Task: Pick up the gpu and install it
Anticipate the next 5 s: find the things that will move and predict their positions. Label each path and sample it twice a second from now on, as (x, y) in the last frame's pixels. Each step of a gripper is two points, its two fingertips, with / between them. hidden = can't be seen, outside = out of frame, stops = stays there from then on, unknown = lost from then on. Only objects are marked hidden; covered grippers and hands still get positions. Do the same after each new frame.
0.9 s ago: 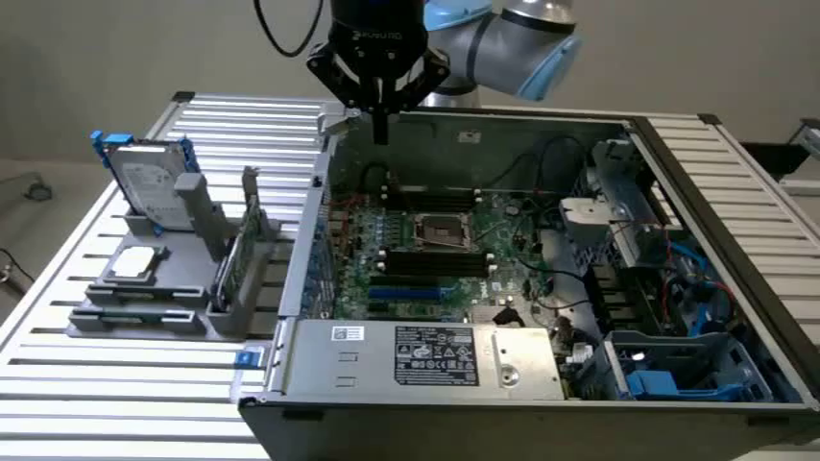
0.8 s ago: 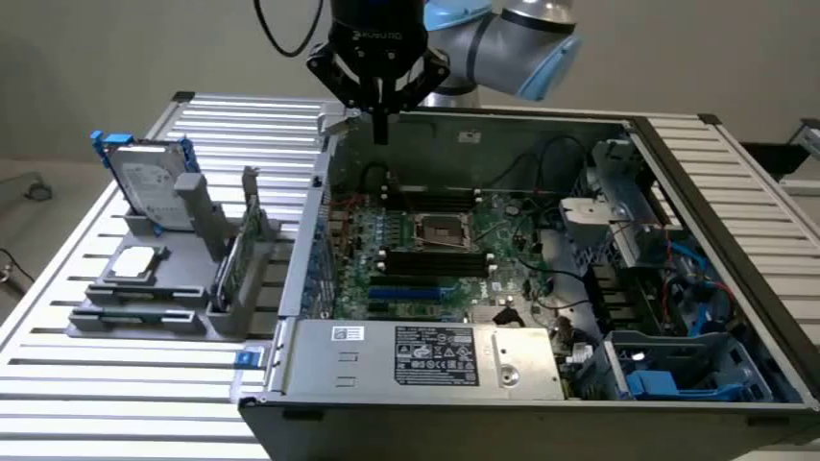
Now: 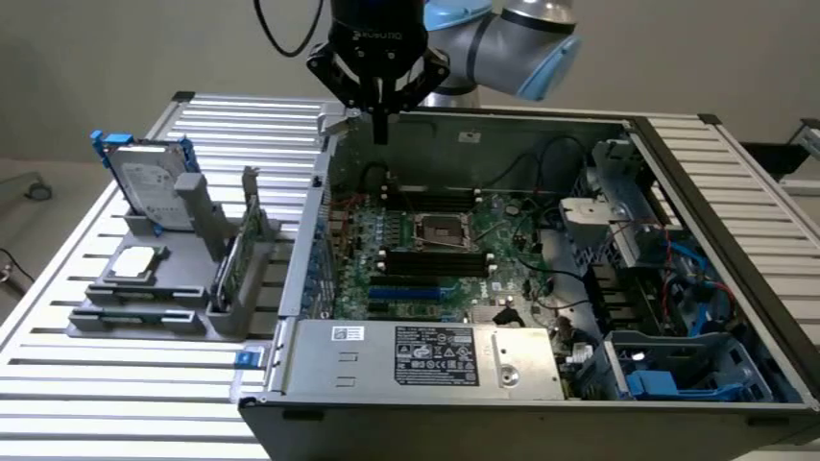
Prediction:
gripper: (380, 139)/(380, 139) (380, 139)/(380, 139) (366, 139)/(366, 139) (345, 139)/(344, 139) (323, 139)/(323, 139) (302, 139)/(301, 139) (280, 141)/(280, 141) (259, 146)/(259, 146) (239, 150)/(239, 150) (227, 153)/(227, 153) (222, 155)/(221, 155)

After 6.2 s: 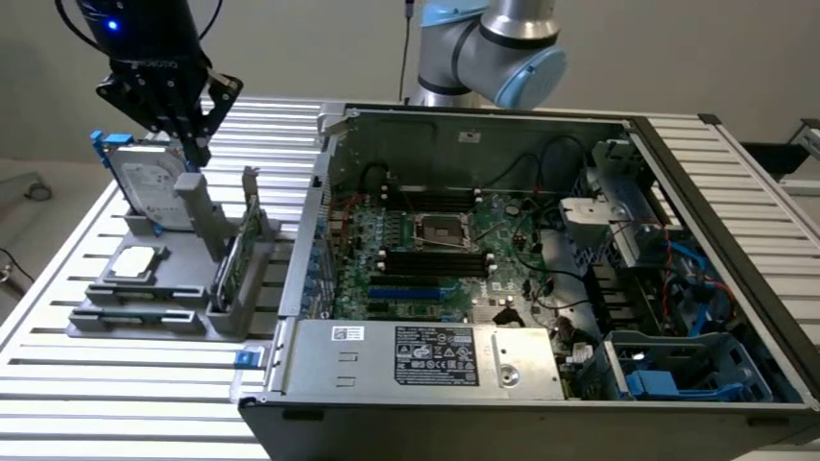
gripper: (203, 164)/(203, 164) (203, 164)/(203, 164) (203, 164)/(203, 164) (207, 164)/(198, 164) (215, 166)/(191, 165) (220, 173)/(190, 172) (222, 179)/(193, 178) (225, 185)/(196, 185) (227, 193)/(199, 192) (229, 202)/(200, 202) (231, 212)/(203, 211)

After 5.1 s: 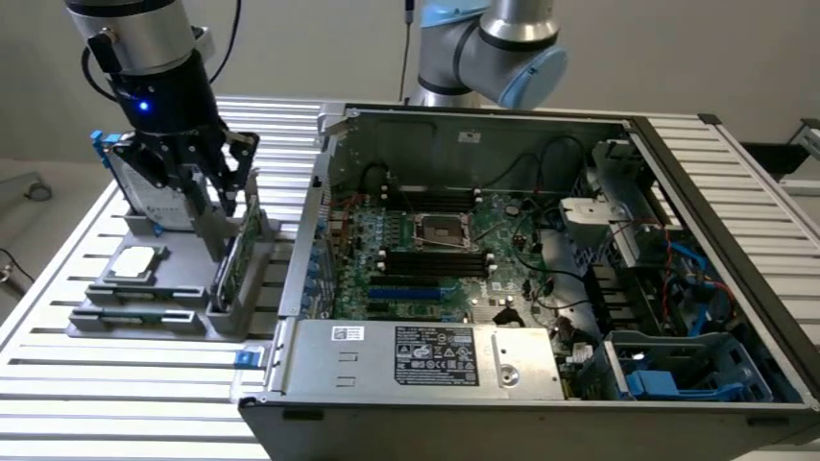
gripper: (232, 213)/(203, 213) (235, 223)/(206, 223) (240, 229)/(211, 229) (242, 234)/(214, 234) (244, 239)/(216, 239) (246, 244)/(219, 245) (248, 249)/(221, 249) (249, 251)/(223, 251) (249, 252)/(223, 252) stops

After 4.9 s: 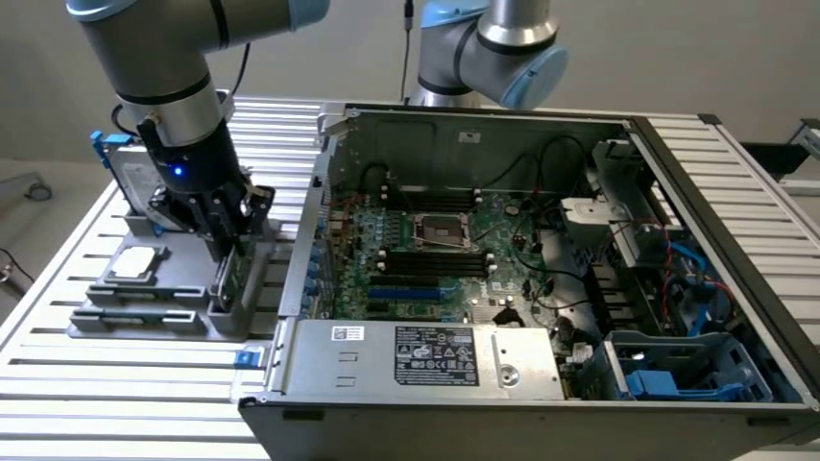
graphics card: (237, 254) (237, 254) (235, 250) (232, 242) (228, 232) (225, 220) (222, 209) (221, 198) (224, 186) (243, 178) (261, 172)
gripper: (244, 252)/(230, 252) (243, 252)/(230, 252) (243, 250)/(229, 250) (238, 238)/(224, 238) (233, 225)/(219, 225) (228, 211)/(213, 211) (225, 196)/(209, 196) (227, 180)/(211, 180) (233, 164)/(216, 164) (251, 152)/(234, 152) (271, 143)/(253, 144)

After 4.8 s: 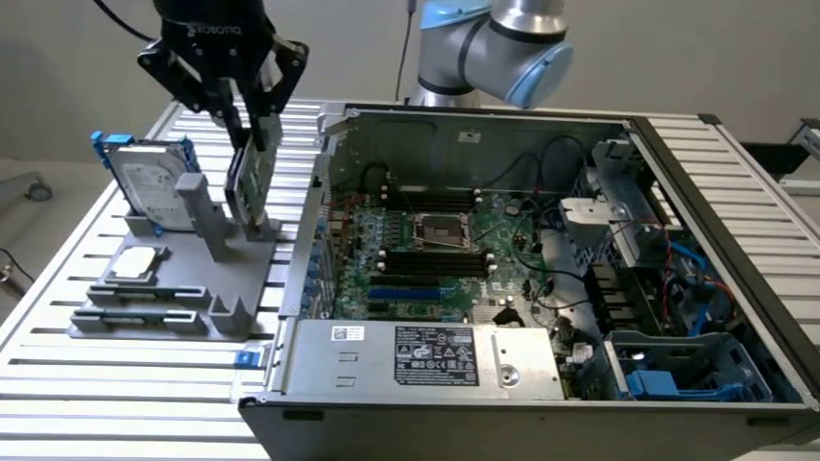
graphics card: (254, 173) (273, 170) (291, 167) (310, 164) (331, 161) (361, 161) (388, 164) (414, 169) (435, 175) (450, 179) (455, 182)
gripper: (263, 146)/(245, 147) (283, 140)/(265, 140) (304, 138)/(285, 137) (327, 138)/(308, 138) (350, 139)/(332, 138) (374, 139)/(356, 139) (398, 140)/(380, 140) (422, 145)/(404, 144) (444, 153)/(427, 153) (462, 160)/(445, 160) (461, 160)/(445, 160)

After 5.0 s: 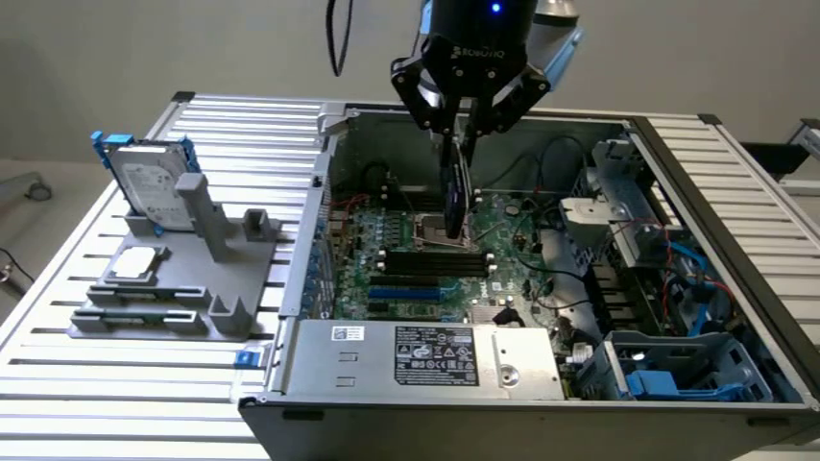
graphics card: (455, 182) (455, 182) (455, 182) (455, 183) (456, 186) (457, 189) (457, 191) (457, 193) stops
gripper: (461, 160)/(445, 160) (461, 160)/(445, 160) (461, 160)/(445, 160) (462, 161)/(445, 161) (462, 162)/(446, 163) (462, 164)/(446, 166) (461, 167)/(445, 170) (459, 171)/(445, 175) (458, 174)/(445, 179) (457, 177)/(445, 183) (456, 180)/(445, 186)

